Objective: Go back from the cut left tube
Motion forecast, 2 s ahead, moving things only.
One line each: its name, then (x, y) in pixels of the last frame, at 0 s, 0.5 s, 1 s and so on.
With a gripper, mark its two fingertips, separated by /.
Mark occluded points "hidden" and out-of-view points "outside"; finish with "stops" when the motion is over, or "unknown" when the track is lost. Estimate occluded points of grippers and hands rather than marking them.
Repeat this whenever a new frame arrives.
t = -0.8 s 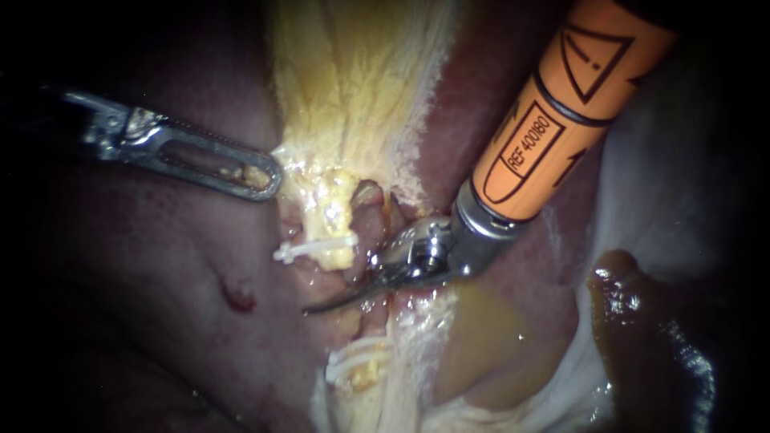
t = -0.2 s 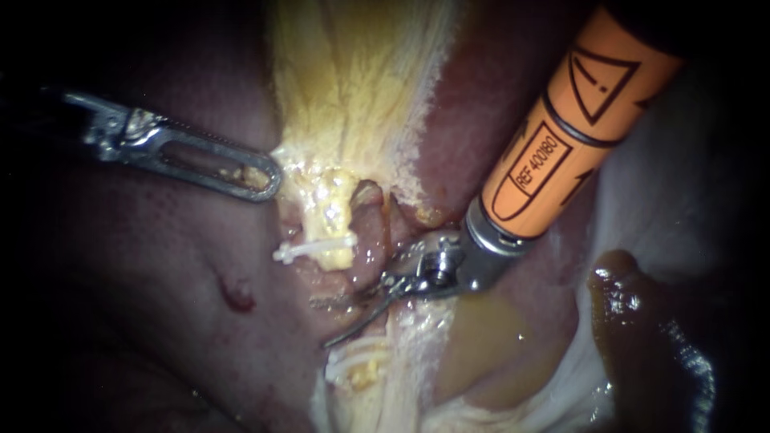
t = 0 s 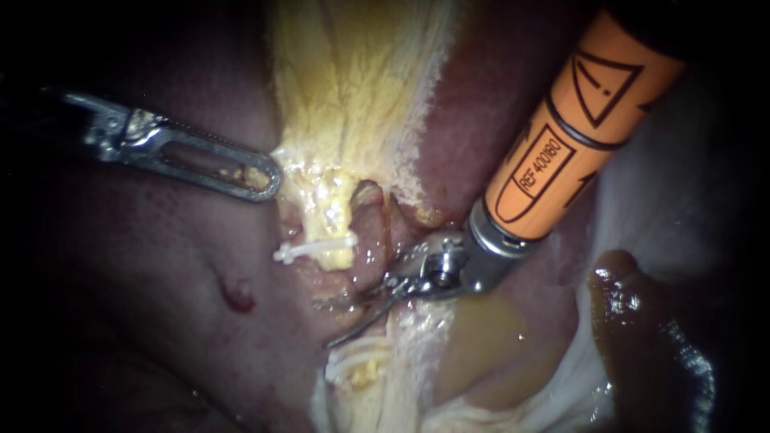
yellow gallbladder with clipped duct: (353, 111) (353, 111) (353, 111) (360, 109) (368, 109)
left gripper: (282, 178)/(278, 186) (279, 178)/(276, 186) (278, 178)/(275, 186) (300, 182)/(297, 191) (328, 185)/(324, 194)
right gripper: (314, 304)/(327, 348) (383, 277)/(392, 337) (456, 231)/(466, 299) (485, 214)/(496, 285) (485, 216)/(497, 286)

